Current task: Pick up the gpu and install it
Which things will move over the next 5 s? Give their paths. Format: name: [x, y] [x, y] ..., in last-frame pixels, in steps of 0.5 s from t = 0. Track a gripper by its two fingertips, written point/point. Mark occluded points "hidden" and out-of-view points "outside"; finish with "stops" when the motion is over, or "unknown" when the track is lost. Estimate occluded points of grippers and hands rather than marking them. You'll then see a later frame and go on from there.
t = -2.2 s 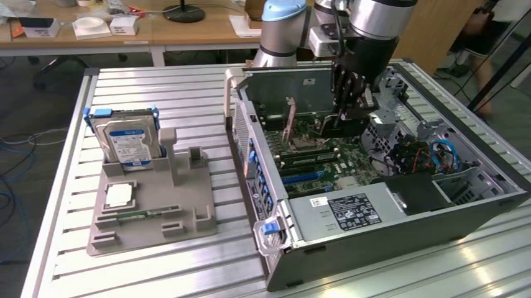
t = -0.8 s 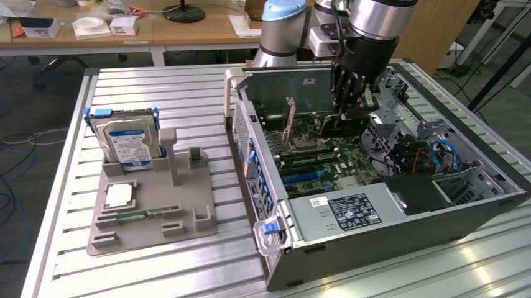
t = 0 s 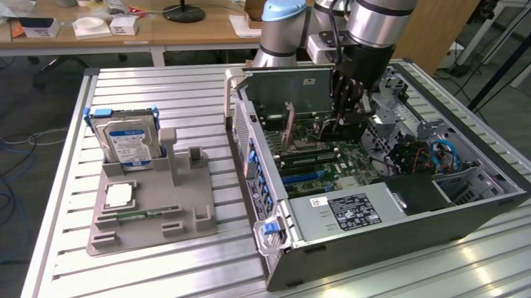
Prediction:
graphics card with metal bracket: [325, 131] [325, 135] [325, 140] [325, 145] [323, 150] [320, 155] [315, 158] [313, 161] [311, 162] stops
gripper: [334, 125]/[337, 131] [333, 129]/[336, 135] [334, 131]/[337, 137] [335, 137]/[338, 143] [334, 143]/[338, 149] [326, 147]/[329, 154] [322, 151]/[324, 157] [317, 155]/[320, 161] [314, 158]/[317, 164] stops

